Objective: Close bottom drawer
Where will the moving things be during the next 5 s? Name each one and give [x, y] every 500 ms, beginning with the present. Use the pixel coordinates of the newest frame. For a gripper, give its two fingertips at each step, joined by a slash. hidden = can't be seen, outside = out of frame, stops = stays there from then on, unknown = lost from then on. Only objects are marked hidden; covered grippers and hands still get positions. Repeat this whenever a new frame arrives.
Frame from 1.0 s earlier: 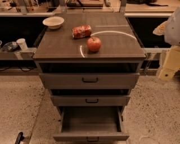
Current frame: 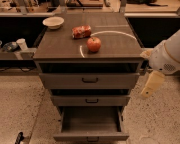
robot gripper: [141, 55]/[141, 97] [136, 66]/[136, 107] [132, 77]/[130, 117] [127, 89]/[124, 128] [118, 104]/[117, 142] [116, 110]/[120, 143] [113, 111]/[118, 143] [113, 116]/[117, 143] [114, 123]/[118, 143] [113, 124]/[116, 143] [112, 130]/[113, 141]

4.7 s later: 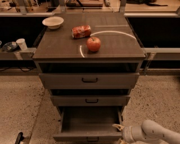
grey drawer with black handle: [91, 124] [91, 124] [91, 124] [91, 124] [91, 124] [91, 123] [91, 122] [91, 121] [91, 120] [91, 117] [91, 114]
robot gripper: [112, 125]/[115, 143] [112, 132]/[112, 140] [111, 135]/[111, 138] [110, 136]/[110, 138] [109, 137]/[109, 139] [109, 138]/[109, 140] [108, 138]/[108, 140] [107, 138]/[107, 140] [108, 134]/[109, 142] [109, 128]/[111, 143] [108, 127]/[110, 143]

